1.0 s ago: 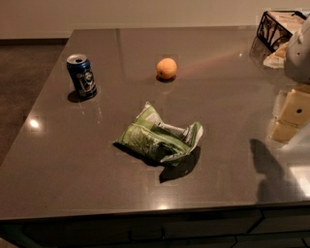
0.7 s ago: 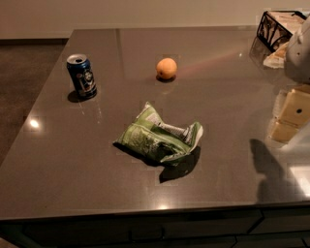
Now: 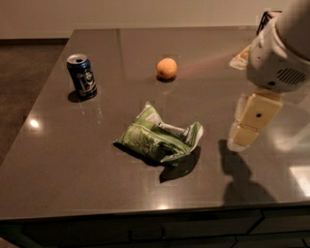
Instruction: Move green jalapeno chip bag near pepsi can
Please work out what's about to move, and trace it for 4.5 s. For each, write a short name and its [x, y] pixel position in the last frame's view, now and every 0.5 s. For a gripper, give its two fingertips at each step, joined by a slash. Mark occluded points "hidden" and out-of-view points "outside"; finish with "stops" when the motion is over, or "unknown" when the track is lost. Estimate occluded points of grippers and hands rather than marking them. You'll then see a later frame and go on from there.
green jalapeno chip bag: [159, 138] [159, 138] [159, 138] [159, 138] [159, 138] [158, 136] [151, 125] [142, 112] [132, 99] [120, 95]
robot gripper: [235, 148]/[231, 64] [197, 161]/[196, 78] [176, 165]/[177, 87] [162, 165]/[166, 95] [149, 165]/[155, 102] [149, 151]/[153, 129] [145, 134]/[148, 125] [137, 118]/[140, 111] [126, 103]/[129, 96] [114, 98]/[117, 92]

